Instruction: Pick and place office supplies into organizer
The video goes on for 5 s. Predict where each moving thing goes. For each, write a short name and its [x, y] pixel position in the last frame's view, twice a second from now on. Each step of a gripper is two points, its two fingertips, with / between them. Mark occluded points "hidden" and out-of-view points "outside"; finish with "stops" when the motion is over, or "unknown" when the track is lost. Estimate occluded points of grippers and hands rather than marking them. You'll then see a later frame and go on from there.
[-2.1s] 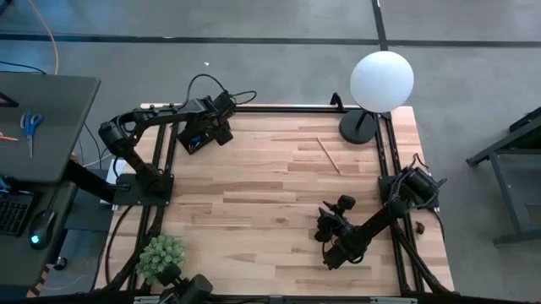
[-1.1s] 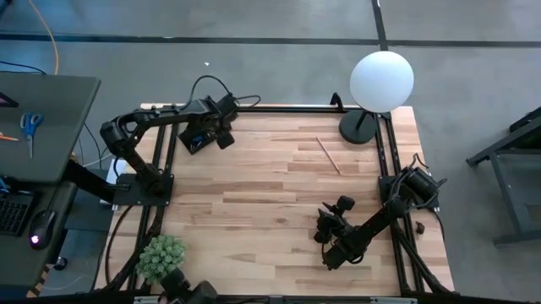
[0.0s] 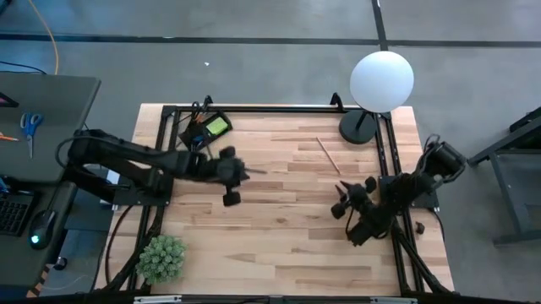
pink pencil: [329, 155] [329, 155] [329, 155] [328, 155] [326, 156] [326, 157] [323, 160] [303, 177] [280, 186] [271, 190] [268, 196]
robot's left gripper: [248, 176]/[248, 176] [257, 199]/[257, 199] [253, 204]/[253, 204] [253, 204]/[253, 204] [254, 203]/[254, 204] [255, 205]/[255, 205] [255, 205]/[255, 206] [256, 200]/[256, 201] [261, 207]/[260, 208] [268, 193]/[269, 201] [273, 196]/[273, 202]
robot's right gripper: [336, 184]/[340, 181] [339, 174]/[343, 172] [338, 168]/[342, 166] [338, 167]/[342, 165] [336, 170]/[338, 168] [333, 171]/[337, 168] [332, 173]/[333, 173] [316, 190]/[316, 189] [295, 194]/[295, 194] [289, 199]/[289, 199] [284, 202]/[285, 202]

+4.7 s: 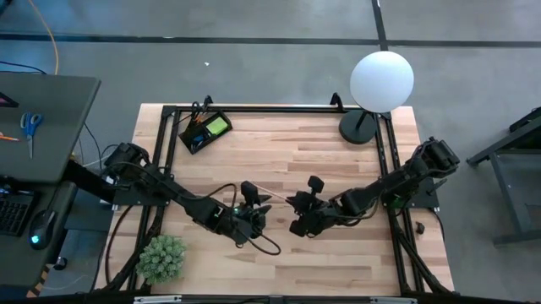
pink pencil: [270, 193] [267, 198] [261, 204] [256, 210] [249, 214] [243, 219] stops
robot's left gripper: [271, 197]/[271, 205] [272, 193]/[272, 199] [271, 196]/[271, 197] [267, 205]/[267, 205] [264, 219]/[264, 219] [254, 221]/[254, 221] stops
robot's right gripper: [287, 200]/[287, 200] [283, 204]/[283, 203] [283, 204]/[283, 203] [282, 215]/[283, 210] [281, 224]/[282, 215] [262, 222]/[262, 213] [258, 228]/[256, 219] [255, 227]/[253, 218] [252, 224]/[252, 223] [252, 225]/[252, 222] [251, 221]/[251, 218]

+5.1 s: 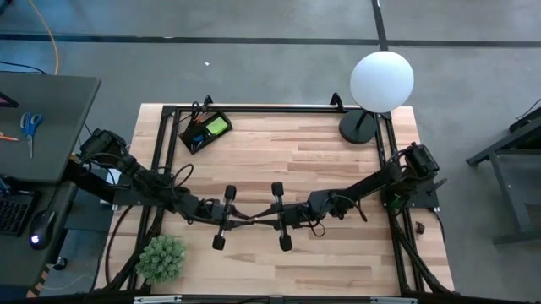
pink pencil: [242, 219] [243, 213] [243, 209] [243, 209] [235, 189] [221, 156] [208, 127] [193, 117] [191, 117] stops
robot's left gripper: [254, 224]/[254, 224] [255, 214]/[255, 219] [255, 210]/[255, 219] [255, 209]/[255, 210] [252, 204]/[252, 204] [241, 166]/[241, 166] [218, 123]/[218, 123] [199, 108]/[199, 108] [191, 106]/[191, 106] [187, 112]/[193, 115] [221, 125]/[226, 130]
robot's right gripper: [251, 219]/[251, 219] [250, 213]/[250, 213] [252, 209]/[252, 209] [251, 210]/[251, 209] [254, 214]/[255, 206] [261, 224]/[262, 215] [261, 225]/[262, 217] [262, 224]/[263, 216] [265, 220]/[265, 212] [268, 228]/[268, 220] [265, 214]/[267, 206]

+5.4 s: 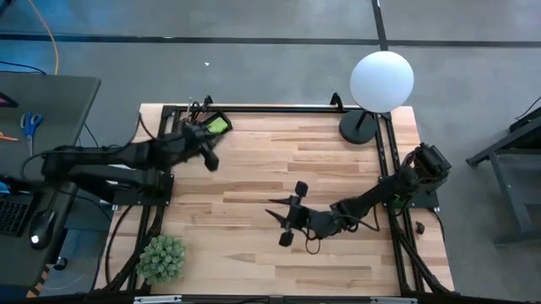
pink pencil: [189, 110] [189, 111] [189, 111] [189, 111] [189, 111] [190, 112] [190, 113] [190, 114] [190, 116] [190, 119] [189, 121]
robot's left gripper: [223, 134]/[225, 137] [202, 107]/[209, 111] [198, 105]/[208, 109] [198, 97]/[206, 100] [195, 94]/[204, 97] [194, 91]/[203, 94] [191, 94]/[199, 98] [191, 93]/[199, 96] [195, 98]/[195, 98] [195, 105]/[196, 105] [200, 107]/[200, 107]

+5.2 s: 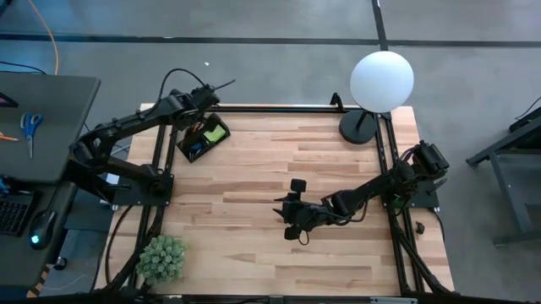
robot's left gripper: [197, 108]/[197, 108] [208, 135]/[208, 135] [206, 151]/[206, 151] [206, 144]/[206, 144] [200, 142]/[200, 142] [201, 140]/[201, 140] [208, 147]/[208, 147] [228, 171]/[228, 171] [230, 206]/[230, 206] [221, 190]/[221, 190] [218, 189]/[218, 189]
robot's right gripper: [273, 209]/[274, 201] [275, 208]/[276, 200] [275, 209]/[276, 202] [275, 209]/[276, 201] [275, 208]/[277, 200] [276, 207]/[277, 200] [276, 207]/[278, 199] [279, 210]/[281, 203] [290, 196]/[290, 195] [319, 183]/[319, 183] [330, 184]/[330, 184]

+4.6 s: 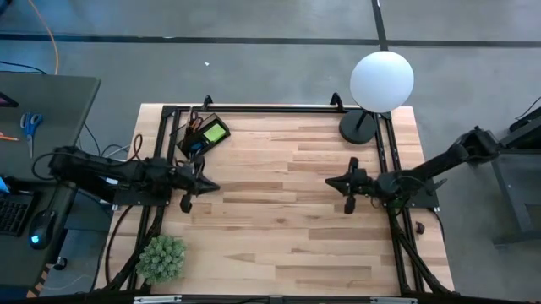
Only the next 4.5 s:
robot's right gripper: [324, 182]/[324, 182] [331, 185]/[331, 185] [334, 180]/[334, 180] [333, 174]/[333, 174] [339, 172]/[339, 172] stops

